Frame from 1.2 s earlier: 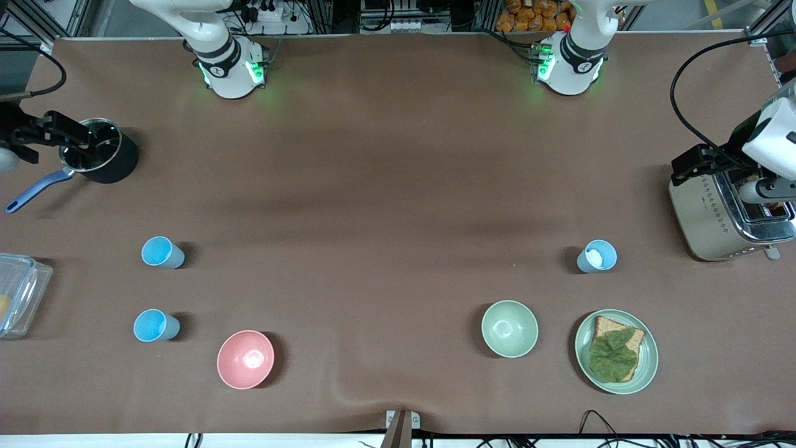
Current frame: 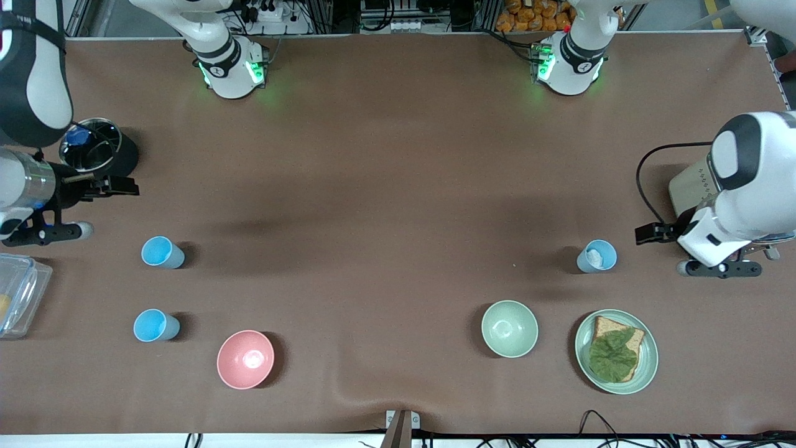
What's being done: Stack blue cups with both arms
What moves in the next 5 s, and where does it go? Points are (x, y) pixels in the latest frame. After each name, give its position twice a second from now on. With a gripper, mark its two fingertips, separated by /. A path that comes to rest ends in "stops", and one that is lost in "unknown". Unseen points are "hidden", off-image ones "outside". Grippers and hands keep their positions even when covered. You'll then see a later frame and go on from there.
bright blue cup: (162, 253) (162, 253) (162, 253) (164, 252) (166, 252) (166, 254) (178, 254) hidden hidden (397, 203) (399, 201)
pale blue cup with white contents: (597, 256) (597, 256) (597, 256) (567, 253) (536, 250) (468, 227) (419, 208) (401, 205) stops
robot's left gripper: (638, 242)/(679, 242) (611, 251)/(647, 252) (599, 254)/(631, 255) (608, 255)/(615, 255) (564, 255)/(565, 255) (480, 228)/(481, 228) (423, 196)/(424, 196) (402, 202)/(409, 201) (413, 223)/(445, 214) (544, 247)/(586, 234) (631, 224)/(676, 212)
robot's right gripper: (93, 196)/(135, 191) (111, 223)/(145, 223) (151, 250)/(182, 248) (158, 250)/(189, 250) (169, 255)/(184, 253) (175, 253)/(177, 253) (174, 252)/(177, 251) (231, 234)/(234, 232) (275, 227)/(278, 225) (349, 206)/(352, 205) (394, 193)/(397, 193)

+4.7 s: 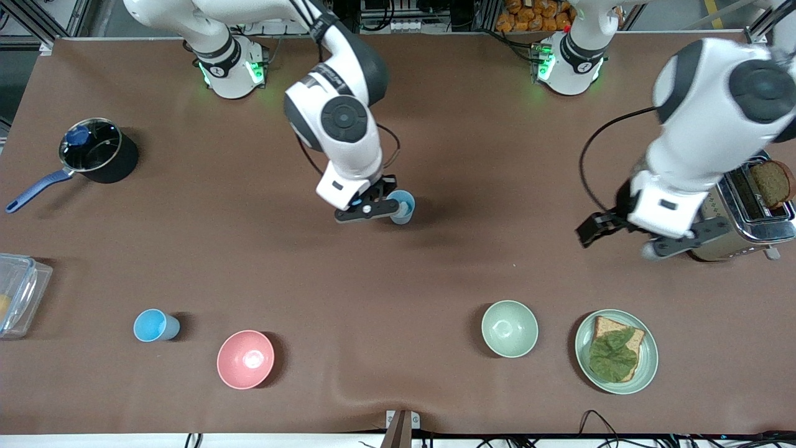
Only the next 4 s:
robot's left gripper: (585, 243)/(626, 229) (643, 217)/(690, 207) (666, 182)/(714, 172) (668, 178)/(716, 168) (673, 179)/(720, 168) (673, 179)/(720, 168) (665, 178)/(712, 169) (672, 170)/(722, 164) (673, 168)/(725, 165)
robot's right gripper: (369, 200)/(372, 199) (402, 193)/(405, 193) (410, 192)/(413, 192) (402, 194)/(420, 195) (293, 211)/(334, 209) (146, 226)/(187, 219) (66, 193)/(113, 189) (49, 174)/(97, 171) (50, 173)/(98, 171)

